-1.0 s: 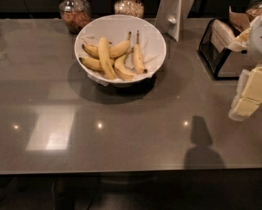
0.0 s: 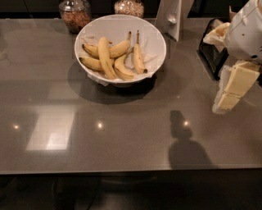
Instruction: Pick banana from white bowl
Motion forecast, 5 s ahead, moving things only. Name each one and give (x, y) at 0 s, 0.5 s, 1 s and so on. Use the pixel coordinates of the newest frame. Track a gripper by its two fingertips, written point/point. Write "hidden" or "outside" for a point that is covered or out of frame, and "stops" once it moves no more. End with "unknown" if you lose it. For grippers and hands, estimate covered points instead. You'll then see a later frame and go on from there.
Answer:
robot gripper: (204, 40)/(217, 112) (177, 33)/(200, 103) (150, 27)/(183, 94) (131, 22)/(172, 87) (131, 20)/(172, 87) (110, 11)/(160, 71) (89, 5)/(147, 53) (79, 9)/(139, 47) (81, 11)/(140, 47) (81, 19)/(133, 47) (88, 32)/(122, 46)

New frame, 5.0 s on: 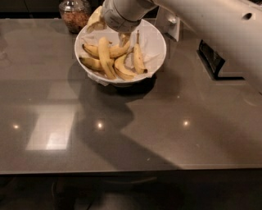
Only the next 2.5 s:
yellow banana: (106, 58) (106, 58) (106, 58) (106, 58) (106, 59) (111, 56)
robot gripper: (88, 32)/(122, 46) (90, 38)/(119, 49) (90, 43)/(117, 51) (94, 47)/(114, 50) (97, 47)/(113, 50) (102, 43)/(118, 47)

